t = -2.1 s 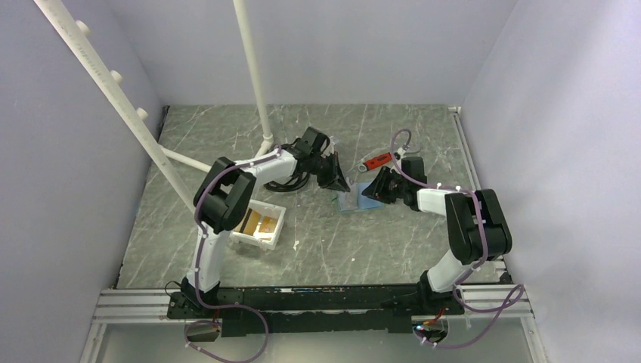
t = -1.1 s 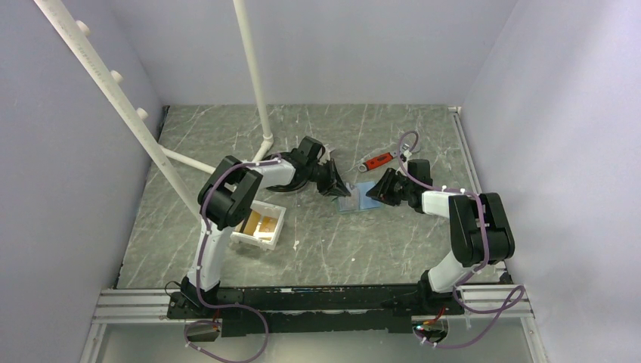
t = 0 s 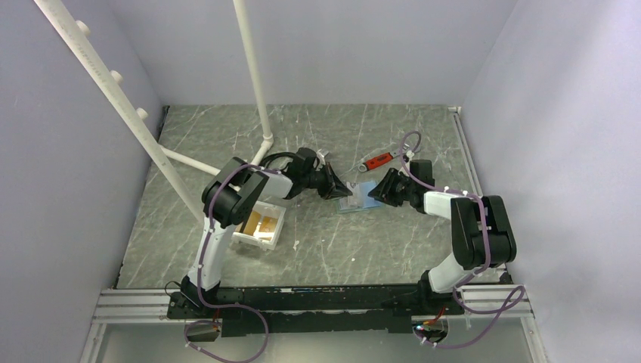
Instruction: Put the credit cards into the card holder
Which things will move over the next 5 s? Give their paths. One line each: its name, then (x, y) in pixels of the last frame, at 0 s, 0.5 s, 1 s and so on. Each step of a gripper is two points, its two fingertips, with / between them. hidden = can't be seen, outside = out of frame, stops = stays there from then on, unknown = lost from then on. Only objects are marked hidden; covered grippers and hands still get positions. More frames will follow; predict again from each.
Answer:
silver credit card: (353, 198) (357, 195) (359, 195) stops
robot's left gripper: (351, 194)/(351, 194) (355, 194)/(355, 194) (357, 194)/(357, 194) (359, 192)/(359, 192) (360, 193)/(361, 192) (359, 195)/(368, 191) (361, 197)/(373, 194) (355, 199)/(365, 197) (357, 198)/(359, 198) stops

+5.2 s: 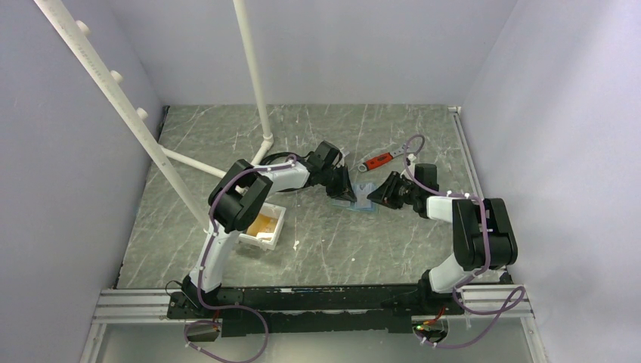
silver credit card: (363, 197) (363, 197) (364, 197) (356, 196) (347, 195) (347, 196) (352, 198) stops
robot's left gripper: (355, 200)/(356, 200) (355, 200)/(355, 200) (355, 200)/(355, 200) (352, 199)/(359, 197) (323, 188)/(335, 186) (253, 194)/(280, 190) (227, 214)/(257, 213) (226, 226)/(254, 227) (231, 223)/(245, 223) (225, 219)/(245, 220) (223, 219)/(239, 219)
robot's right gripper: (368, 196)/(371, 198) (369, 195)/(376, 198) (368, 197)/(374, 201) (360, 195)/(365, 197) (338, 187)/(344, 189) (355, 198)/(360, 201) (362, 196)/(367, 199) stops

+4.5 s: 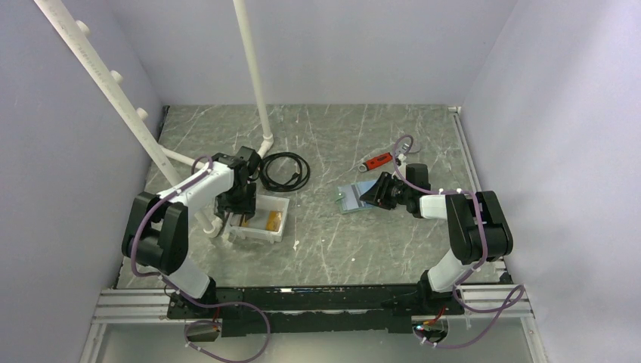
gold card with black stripe: (243, 218) (241, 218) (238, 216) (237, 214) (237, 215) (238, 214) (240, 209) (260, 188) (338, 171) (354, 174) (360, 171)
robot's left gripper: (225, 219)/(245, 220) (223, 219)/(239, 219) (226, 219)/(236, 219) (226, 217)/(235, 217) (221, 216)/(232, 217) (227, 215)/(231, 216) (232, 207)/(232, 207) (257, 182)/(257, 182) (336, 177)/(336, 177) (350, 180)/(350, 180) (356, 176)/(356, 176)
robot's right gripper: (361, 197)/(366, 200) (360, 198)/(366, 201) (360, 198)/(365, 201) (359, 198)/(365, 201) (359, 199)/(364, 201) (358, 199)/(363, 202) (357, 199)/(363, 202) (357, 199)/(364, 202) (365, 189)/(371, 192) (369, 190)/(371, 195) (366, 181)/(367, 187)

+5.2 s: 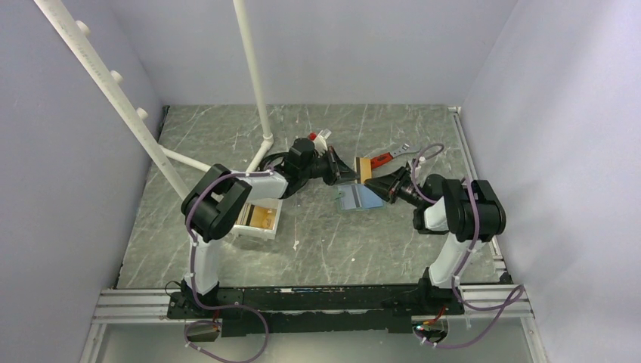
gold card with black stripe: (364, 170) (373, 179) (375, 190) (370, 199) (369, 198) (366, 197) (365, 197) (363, 195) stops
robot's left gripper: (359, 177)/(359, 177) (342, 196)/(357, 189) (326, 196)/(346, 193) (327, 191)/(349, 191) (327, 187)/(343, 189) (328, 187)/(338, 189) stops
robot's right gripper: (365, 181)/(365, 182) (375, 188)/(375, 189) (378, 202)/(378, 202) (375, 206)/(375, 206) (375, 205)/(375, 205) (372, 204)/(372, 204) (371, 204)/(371, 204) (367, 201)/(367, 201) stops

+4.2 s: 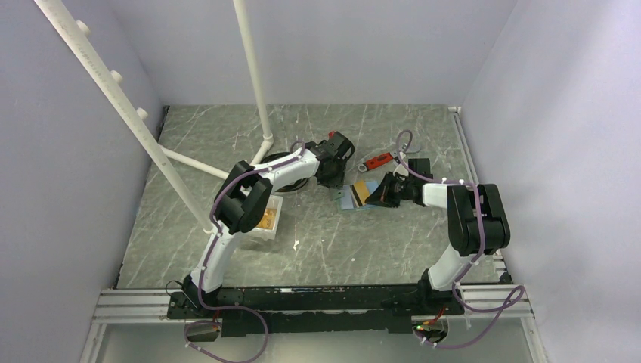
robot's left gripper: (329, 187)/(338, 188) (329, 187)/(337, 188) (330, 187)/(338, 188) (330, 187)/(337, 188) (330, 187)/(337, 188) (330, 187)/(337, 188) (330, 187)/(337, 188) (330, 188)/(337, 188) (318, 196)/(332, 196) (327, 205)/(335, 205) (331, 203)/(337, 203)

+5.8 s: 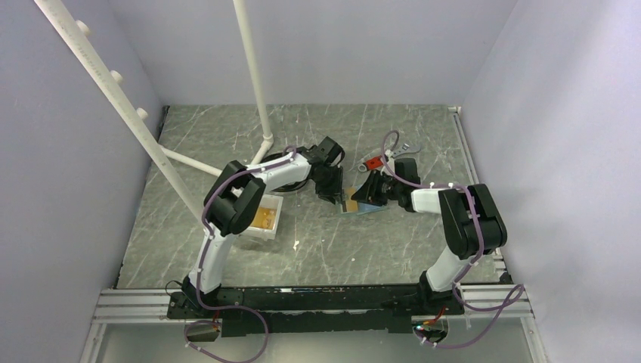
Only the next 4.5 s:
white card tray: (252, 215) (252, 215) (252, 215) (253, 214) (253, 213) (260, 211) (265, 210) stops
robot's left gripper: (336, 203)/(342, 203) (331, 202)/(350, 204) (247, 204)/(276, 208) (231, 214)/(260, 217) (235, 215)/(260, 218) (249, 219)/(265, 221) (266, 210)/(272, 210) (256, 211)/(281, 212) (265, 214)/(273, 214) (265, 212)/(270, 212)
robot's right gripper: (352, 197)/(356, 199) (373, 182)/(382, 186) (364, 190)/(372, 193) (362, 190)/(371, 193) (361, 191)/(370, 194) (361, 191)/(370, 193) (355, 195)/(364, 197) (339, 188)/(348, 189) (338, 194)/(348, 194) (330, 190)/(340, 190)

